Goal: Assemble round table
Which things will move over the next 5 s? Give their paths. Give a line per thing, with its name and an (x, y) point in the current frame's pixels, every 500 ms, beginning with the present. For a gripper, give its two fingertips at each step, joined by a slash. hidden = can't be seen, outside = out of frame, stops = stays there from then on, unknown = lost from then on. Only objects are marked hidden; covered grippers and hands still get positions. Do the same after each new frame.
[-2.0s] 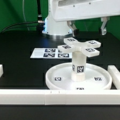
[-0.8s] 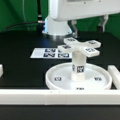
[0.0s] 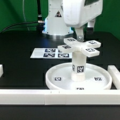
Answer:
gripper: (82, 41)/(89, 35) (81, 46)/(82, 39) (78, 50)/(80, 43) (78, 50)/(80, 44) (77, 50)/(79, 44) (73, 49)/(81, 45) (71, 49)/(86, 46) (72, 48)/(87, 47) (73, 47)/(88, 48) (76, 46)/(87, 49) (79, 46)/(84, 50)

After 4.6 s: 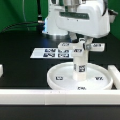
gripper: (77, 46)/(86, 49) (80, 46)/(83, 50) (83, 46)/(80, 50) (84, 36)/(83, 40) (81, 37)/(88, 41) (79, 37)/(97, 39) (75, 38)/(100, 36) (76, 39)/(100, 35) (79, 40)/(98, 35) (80, 40)/(93, 35) (83, 43)/(88, 37)

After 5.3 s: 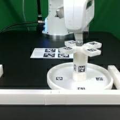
gripper: (80, 45)/(84, 39) (78, 50)/(82, 43) (78, 52)/(82, 45) (78, 51)/(81, 46) (75, 50)/(84, 46) (73, 50)/(87, 47) (73, 49)/(88, 47) (74, 48)/(88, 49) (75, 48)/(88, 49) (78, 48)/(85, 50) (80, 47)/(84, 51)

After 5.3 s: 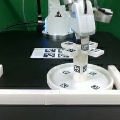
gripper: (81, 45)/(85, 49) (83, 36)/(89, 38) (80, 37)/(93, 40) (79, 38)/(99, 39) (77, 39)/(101, 38) (78, 40)/(101, 38) (81, 41)/(95, 37) (80, 42)/(87, 36) (83, 44)/(80, 39) (84, 46)/(78, 41) (84, 50)/(80, 44)

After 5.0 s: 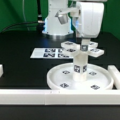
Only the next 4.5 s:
gripper: (84, 50)/(80, 44) (83, 52)/(79, 46) (82, 52)/(79, 47) (79, 52)/(79, 47) (77, 51)/(85, 47) (74, 50)/(87, 48) (73, 49)/(88, 49) (73, 48)/(88, 50) (74, 48)/(87, 50) (76, 47)/(88, 51)

